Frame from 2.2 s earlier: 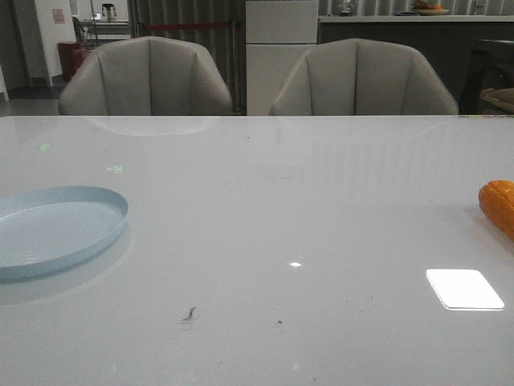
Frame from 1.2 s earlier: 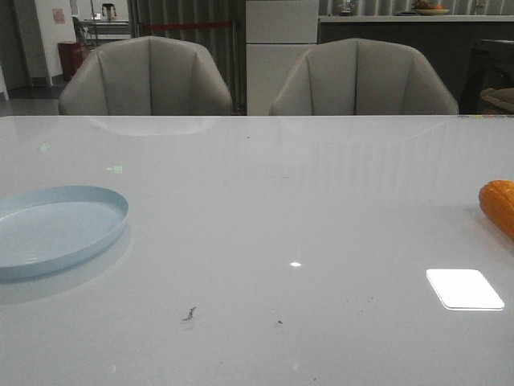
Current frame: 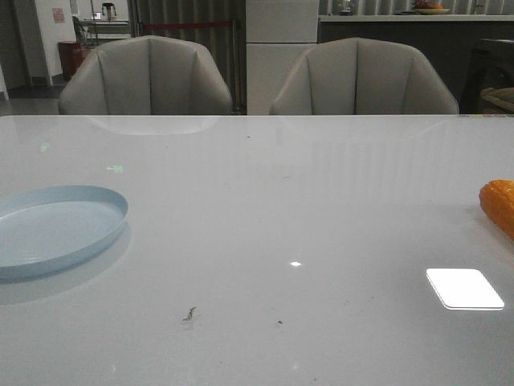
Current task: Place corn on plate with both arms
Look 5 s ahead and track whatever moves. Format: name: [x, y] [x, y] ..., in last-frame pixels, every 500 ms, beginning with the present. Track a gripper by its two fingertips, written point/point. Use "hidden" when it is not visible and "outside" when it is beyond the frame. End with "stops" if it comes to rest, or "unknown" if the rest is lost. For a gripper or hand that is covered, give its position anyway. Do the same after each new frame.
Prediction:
light blue plate: [48, 232] [48, 232] [48, 232] [48, 232] [48, 232] [63, 214] [78, 195] [178, 147] [248, 174] [249, 209] [242, 216]
robot's left gripper: outside outside outside outside outside outside outside/[8, 186] [117, 156]/[126, 151] [185, 197]/[194, 193] [173, 201]/[184, 199] [162, 186]/[190, 182]

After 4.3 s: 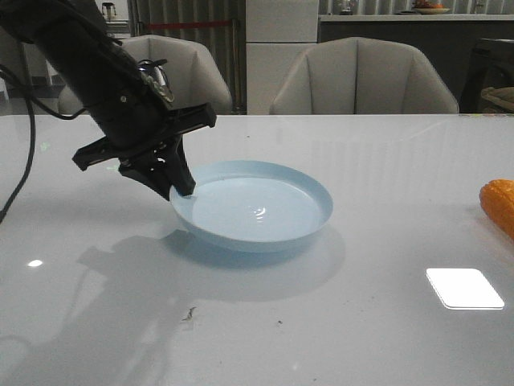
light blue plate: [251, 206] [244, 213] [237, 221] stops
orange corn cob: [508, 210] [508, 210] [508, 210] [508, 210] [508, 210] [505, 208] [412, 139] [311, 174] [251, 210] stops
robot's left gripper: [183, 201]/[192, 199] [162, 208]/[190, 203] [98, 65]/[127, 67] outside outside outside stops
robot's right gripper: outside outside outside outside [501, 188]/outside [502, 222]/outside [398, 139]/[435, 139] [224, 160]/[260, 155] [214, 216]/[255, 207] [248, 90]/[292, 91] outside

